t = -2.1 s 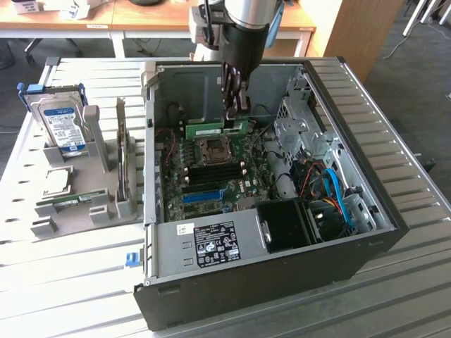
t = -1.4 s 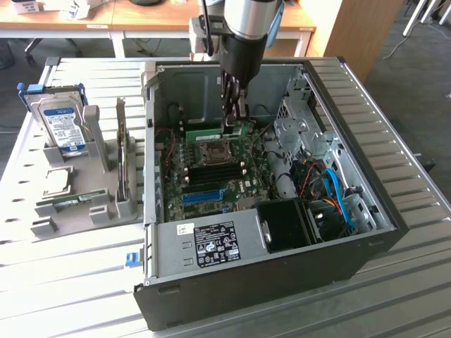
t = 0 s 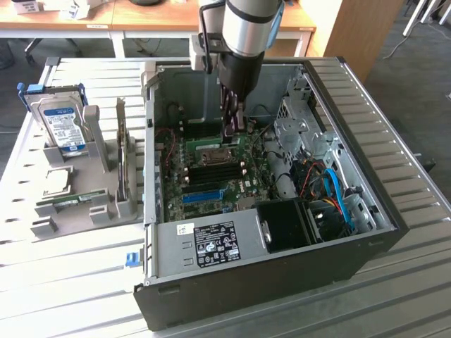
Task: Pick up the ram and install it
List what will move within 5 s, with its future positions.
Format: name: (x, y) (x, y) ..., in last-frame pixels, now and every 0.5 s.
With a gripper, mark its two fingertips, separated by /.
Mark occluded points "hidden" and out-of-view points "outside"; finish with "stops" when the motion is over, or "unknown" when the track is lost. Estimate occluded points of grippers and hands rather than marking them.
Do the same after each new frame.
green RAM stick: (216, 144) (215, 147) (215, 150) (215, 152) (215, 155) (215, 157) stops
black robot gripper: (227, 143)/(227, 140) (226, 146)/(226, 143) (226, 149)/(226, 146) (226, 151)/(226, 148) (226, 153)/(226, 151) (225, 156)/(225, 153) stops

